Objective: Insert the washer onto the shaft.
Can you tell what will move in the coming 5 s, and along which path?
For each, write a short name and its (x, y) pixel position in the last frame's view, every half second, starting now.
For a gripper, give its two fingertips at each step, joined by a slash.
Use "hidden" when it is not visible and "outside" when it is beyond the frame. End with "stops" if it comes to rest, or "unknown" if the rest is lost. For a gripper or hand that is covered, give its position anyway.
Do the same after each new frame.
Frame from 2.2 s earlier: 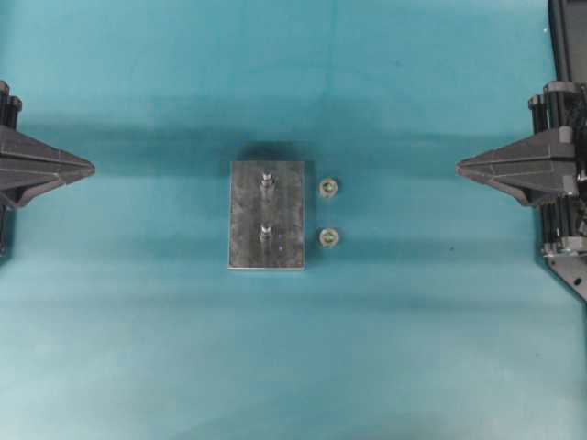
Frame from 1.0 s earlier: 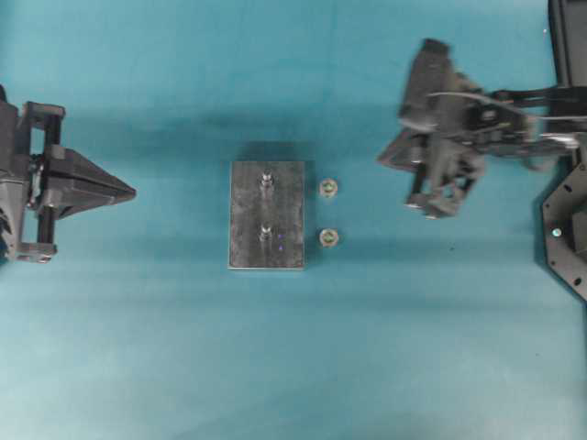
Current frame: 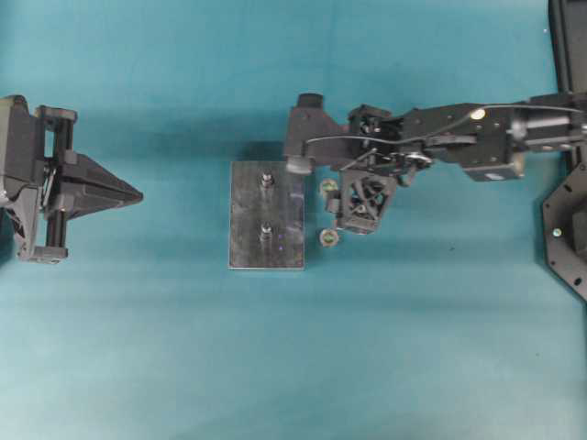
metal washer: (328, 188) (328, 188) (328, 188) (328, 187) (296, 170) (273, 169) (269, 174) (268, 176) (268, 178) hidden hidden
robot's right gripper: (330, 205)/(337, 163) (330, 206)/(336, 168) (326, 202)/(330, 174) (329, 198)/(331, 180) (298, 171)/(301, 151) (267, 169)/(269, 149) (267, 177)/(269, 157) (267, 180)/(269, 160) (269, 190)/(272, 155) (268, 191)/(273, 152) (262, 196)/(268, 158)

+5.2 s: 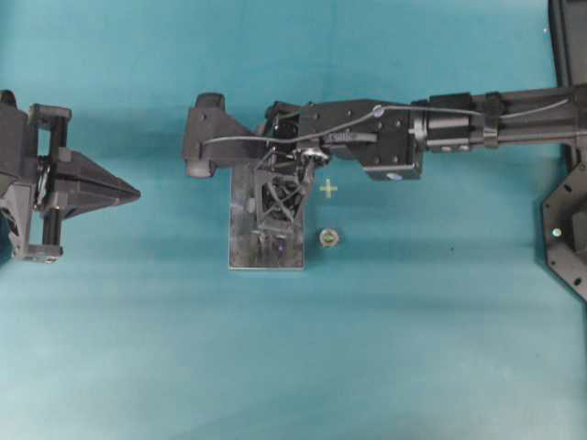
metal washer: (329, 237) (329, 237) (329, 237) (329, 237) (329, 237) (329, 237) (329, 237) (299, 229) (274, 224) (268, 226) (266, 226)
robot's right gripper: (257, 208)/(263, 169) (271, 183)/(278, 145) (316, 216)/(322, 177) (335, 257)/(339, 218) (330, 255)/(335, 217) (329, 255)/(334, 218) (330, 245)/(333, 227) (313, 237)/(315, 218) (274, 227)/(276, 206) (269, 231)/(272, 211) (267, 233)/(268, 213)

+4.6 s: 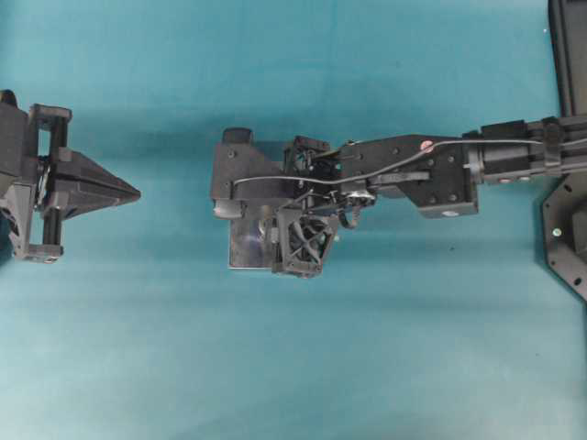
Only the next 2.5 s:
robot's right gripper: (270, 232)/(272, 212) (265, 233)/(267, 213) (268, 234)/(270, 214) (266, 251)/(270, 202) (262, 261)/(267, 221) unknown

